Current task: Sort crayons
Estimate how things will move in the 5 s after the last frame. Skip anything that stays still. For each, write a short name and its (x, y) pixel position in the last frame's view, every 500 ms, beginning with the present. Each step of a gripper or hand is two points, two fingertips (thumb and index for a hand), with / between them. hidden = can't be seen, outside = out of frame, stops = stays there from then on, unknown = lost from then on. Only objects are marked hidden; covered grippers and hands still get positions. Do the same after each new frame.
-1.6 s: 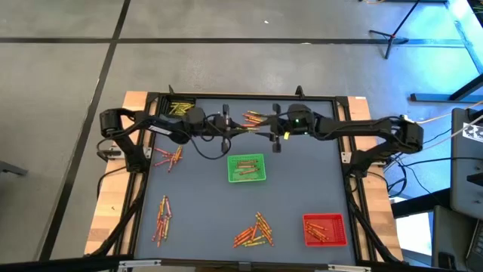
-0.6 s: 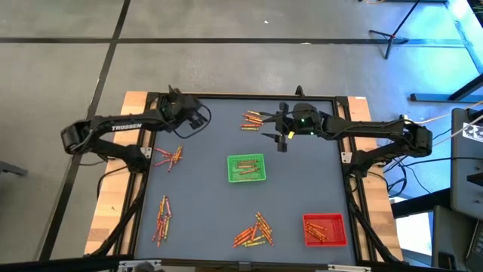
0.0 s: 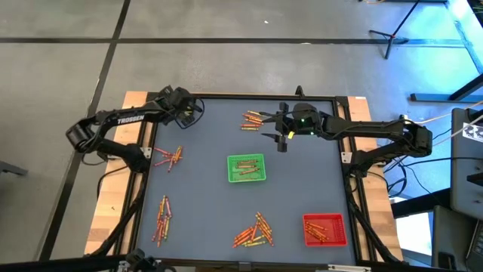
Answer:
human hand: outside outside outside outside outside (288, 266)/(283, 250) (286, 266)/(281, 251) (288, 264)/(283, 249) (291, 265)/(286, 250) (292, 268)/(288, 256) (293, 270)/(291, 261)
robot's left gripper: (182, 102)/(182, 103) (200, 102)/(203, 106) (228, 112)/(229, 117) (232, 116)/(233, 121) (234, 105)/(235, 110) stops
robot's right gripper: (262, 134)/(263, 122) (261, 134)/(261, 123) (260, 127)/(263, 116) (264, 110)/(269, 100) (260, 110)/(263, 101) (258, 115)/(260, 106) (257, 117)/(260, 108) (258, 117)/(261, 108) (260, 116)/(263, 110) (262, 113)/(262, 113) (266, 109)/(266, 109)

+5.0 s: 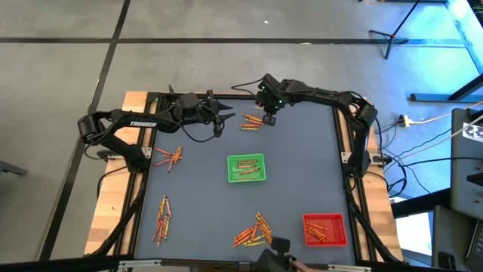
yellow crayon: (263, 109) (262, 108) (262, 108) (261, 104) (260, 100) (260, 100) (260, 100) (260, 100) (265, 98) (270, 96) (271, 95)
human hand: (293, 270)/(291, 261) (290, 266)/(288, 254) (287, 262)/(285, 246) (292, 255)/(288, 240) outside outside outside (299, 255)/(294, 240) outside outside outside
robot's right gripper: (266, 109)/(266, 109) (269, 107)/(269, 107) (263, 106)/(265, 100) (259, 101)/(259, 97) (272, 99)/(272, 99) (270, 98)/(270, 98) (268, 100)/(268, 100) (271, 101)/(271, 101) (270, 99)/(270, 99) (273, 100)/(273, 100) (270, 110)/(277, 105)

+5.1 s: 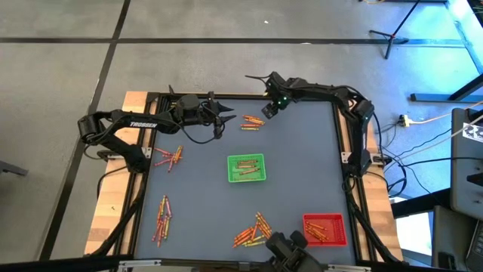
yellow crayon: (271, 95) (270, 97) (268, 97) (263, 105) (257, 116) (251, 126) (250, 127) (250, 128) (246, 127) (224, 114) hidden
robot's left gripper: (235, 110)/(236, 115) (235, 110)/(236, 115) (235, 110)/(236, 115) (237, 114)/(238, 119) (238, 116)/(239, 123) (246, 121)/(246, 130) (248, 127)/(248, 135) (248, 129)/(248, 129) (247, 125)/(247, 126) (219, 110)/(219, 110) (189, 104)/(189, 104)
robot's right gripper: (270, 111)/(277, 107) (273, 113)/(276, 110) (276, 111)/(276, 110) (270, 109)/(270, 108) (261, 116)/(261, 116) (251, 128)/(251, 128) (250, 129)/(250, 128) (249, 132)/(249, 131) (252, 136)/(252, 127) (257, 134)/(259, 120) (256, 133)/(258, 120)

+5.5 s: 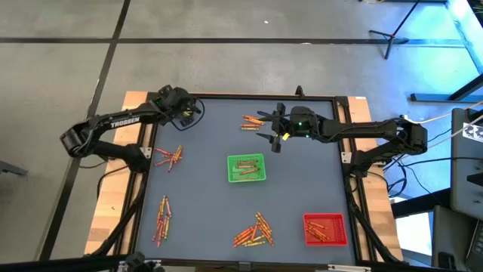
robot's left gripper: (183, 101)/(183, 102) (190, 100)/(193, 104) (227, 110)/(228, 116) (238, 118)/(240, 123) stops
robot's right gripper: (257, 134)/(259, 120) (257, 134)/(259, 120) (257, 133)/(259, 120) (258, 128)/(262, 116) (269, 120)/(274, 110) (265, 125)/(268, 115) (265, 123)/(268, 114) (264, 122)/(265, 117) stops

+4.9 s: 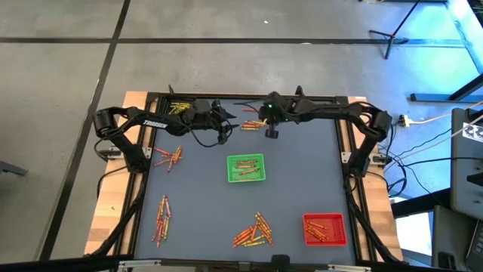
yellow crayon: (257, 122) (257, 122) (257, 122) (259, 119) (261, 116) (264, 112) (260, 113) (255, 119) (253, 124) (250, 129) (242, 129)
robot's left gripper: (238, 118)/(239, 125) (238, 117)/(239, 125) (238, 118)/(239, 125) (238, 118)/(239, 125) (238, 117)/(239, 125) (240, 118)/(241, 125) (246, 121)/(246, 130) (247, 123)/(247, 132) (248, 128)/(247, 137) (248, 128)/(248, 137) (248, 132)/(248, 132)
robot's right gripper: (264, 118)/(264, 118) (265, 125)/(266, 121) (263, 126)/(264, 122) (265, 124)/(265, 124) (268, 118)/(268, 117) (271, 115)/(271, 114) (264, 114)/(265, 113) (258, 122)/(258, 121) (253, 131)/(253, 130) (249, 132)/(249, 131) (249, 133)/(249, 132)

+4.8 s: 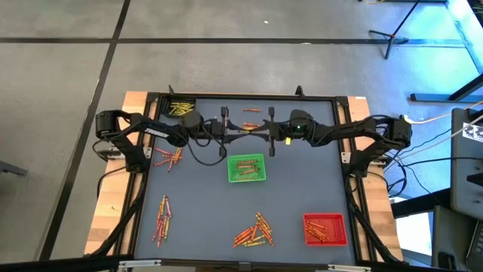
yellow crayon: (248, 131) (234, 124) (219, 117) hidden hidden hidden (184, 108) hidden hidden hidden hidden
robot's left gripper: (248, 131)/(248, 134) (248, 130)/(248, 131) (225, 117)/(225, 117) (194, 104)/(194, 104) (182, 101)/(182, 102) (182, 101)/(183, 102) (180, 100)/(182, 103) (209, 95)/(211, 100) (224, 106)/(225, 111) stops
robot's right gripper: (249, 132)/(249, 131) (250, 135)/(250, 126) (260, 128)/(262, 117) (259, 128)/(262, 117) (259, 128)/(262, 117) (260, 129)/(262, 118) (260, 129)/(262, 118) (260, 129)/(262, 118) (261, 126)/(264, 115) (259, 122)/(262, 113) (259, 126)/(262, 118)

